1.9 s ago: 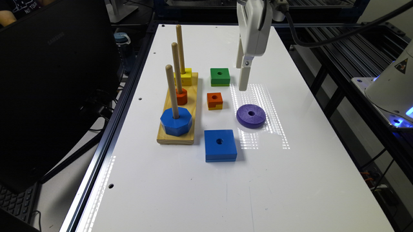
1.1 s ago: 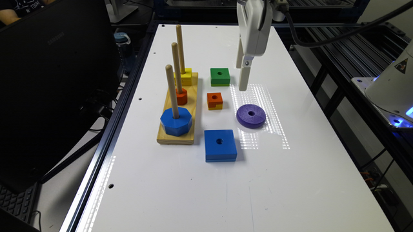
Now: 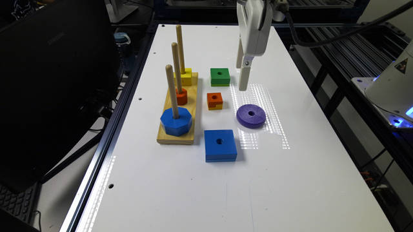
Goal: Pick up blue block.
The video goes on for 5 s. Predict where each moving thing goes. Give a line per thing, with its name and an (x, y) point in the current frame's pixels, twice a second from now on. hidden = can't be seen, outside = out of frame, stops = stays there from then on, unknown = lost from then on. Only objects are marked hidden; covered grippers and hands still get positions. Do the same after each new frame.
gripper: (236, 67) (237, 69) (234, 70) (224, 75) (227, 84) (224, 97) (226, 108) (226, 110) (225, 110) (199, 114) (189, 121)

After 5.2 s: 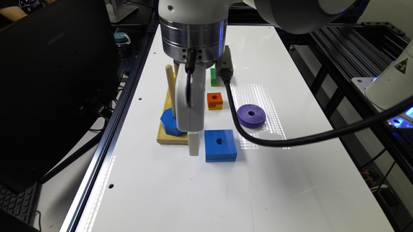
gripper: (191, 125) (194, 124) (198, 120) (199, 117) (202, 119) (208, 119) (209, 125) (209, 130) (209, 130) (209, 130) (208, 137)

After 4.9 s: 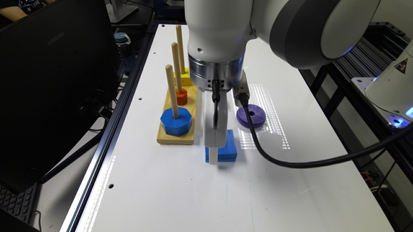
blue square block: (221, 146) (220, 146) (219, 146) (219, 146) (219, 146) (219, 146) (219, 143) (219, 134) (221, 122) (224, 108) (227, 95)
gripper: (208, 137) (208, 142) (208, 141) (208, 141) (208, 141) (208, 141) (207, 141) (208, 132) (209, 118) (212, 103) (214, 91)

